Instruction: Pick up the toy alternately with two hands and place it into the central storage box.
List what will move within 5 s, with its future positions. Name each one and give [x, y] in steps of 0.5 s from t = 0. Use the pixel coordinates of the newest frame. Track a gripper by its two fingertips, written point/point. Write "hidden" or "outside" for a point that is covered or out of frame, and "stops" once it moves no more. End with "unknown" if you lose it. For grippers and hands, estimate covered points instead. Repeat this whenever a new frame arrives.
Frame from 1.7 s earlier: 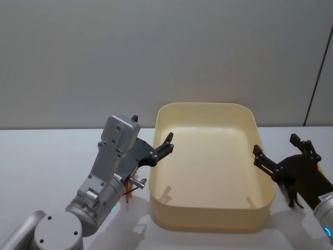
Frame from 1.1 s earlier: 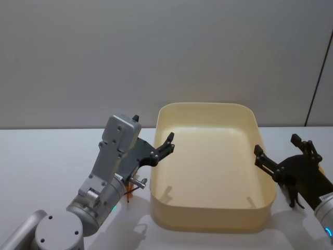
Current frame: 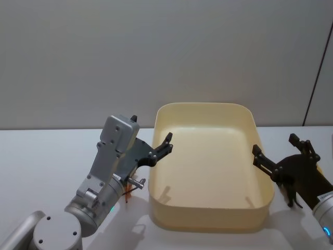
yellow toy animal: [314, 171] [314, 171] [314, 171] [314, 171] [314, 171] [314, 171] [313, 170] [311, 165] [310, 151] [308, 136] [300, 126]
black toy panther: [290, 186] [290, 186] [290, 186] [290, 186] [290, 186] [289, 186] [286, 185] stops
robot's right gripper: [255, 146]/[290, 135] [255, 146]/[290, 135] [269, 150]/[304, 140] [290, 167]/[327, 157] [316, 174]/outside [312, 176]/outside [294, 173]/[326, 166] [291, 171]/[313, 165] [295, 169]/[305, 166] [301, 153]/[311, 151] [294, 120]/[305, 117]

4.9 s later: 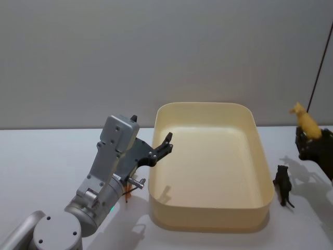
yellow toy animal: [307, 124] [271, 135] [234, 146] [205, 155] stops
robot's right gripper: [298, 126]/[309, 123] [268, 108]/[278, 104] [219, 103]/[235, 96] [210, 104]/[236, 91] [245, 106]/[275, 95] [270, 131]/[301, 120] [285, 162]/[317, 151] [289, 182]/[320, 170] [280, 186]/[310, 174] [271, 184]/[299, 172] [269, 182]/[291, 173]

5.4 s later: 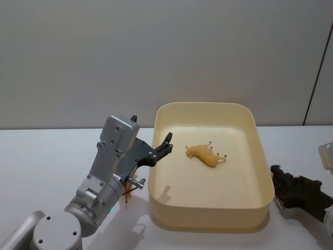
yellow toy animal: [205, 155] [205, 155] [205, 155] [200, 153] [195, 150] stops
black toy panther: [282, 182] [286, 176] [294, 143] [270, 160] [246, 177] [242, 182] stops
robot's left gripper: [134, 118]/[167, 135] [134, 118]/[167, 135] [134, 118]/[167, 135] [134, 118]/[167, 135] [134, 118]/[167, 135] [134, 118]/[167, 135] [134, 118]/[167, 135] [134, 118]/[167, 135] [127, 123]/[161, 138] [111, 142]/[144, 155] [101, 156]/[133, 168]
robot's right gripper: [273, 179]/[285, 175] [279, 172]/[289, 168] [286, 138]/[297, 134] [260, 115]/[270, 110] [228, 112]/[245, 103] [224, 111]/[251, 99] [244, 110]/[273, 99] [260, 119]/[290, 108] [265, 121]/[295, 111] stops

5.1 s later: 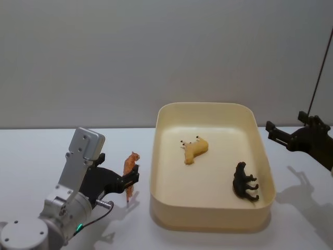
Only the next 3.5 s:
orange toy tiger: [130, 173] [130, 173] [129, 172] [127, 170] [126, 167] [129, 152] [145, 133] [173, 132]
robot's left gripper: [101, 157]/[132, 168] [105, 160]/[135, 171] [107, 166]/[136, 176] [112, 170]/[131, 177] [117, 172]/[126, 174] [119, 156]/[128, 159] [134, 134]/[144, 138] [162, 127]/[171, 133]

